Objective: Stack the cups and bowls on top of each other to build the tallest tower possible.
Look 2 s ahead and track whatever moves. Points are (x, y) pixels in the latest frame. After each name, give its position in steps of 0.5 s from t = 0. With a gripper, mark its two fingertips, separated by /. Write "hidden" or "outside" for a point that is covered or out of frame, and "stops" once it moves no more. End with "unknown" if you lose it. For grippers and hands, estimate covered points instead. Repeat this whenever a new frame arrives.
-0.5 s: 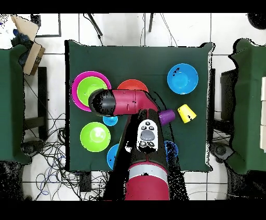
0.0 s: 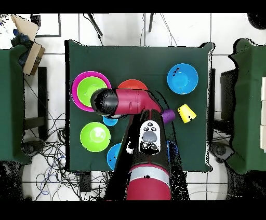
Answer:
gripper: (118, 102)/(126, 101) (120, 103)/(128, 102) (121, 103)/(129, 102) (125, 104)/(133, 103) (127, 106)/(135, 104)

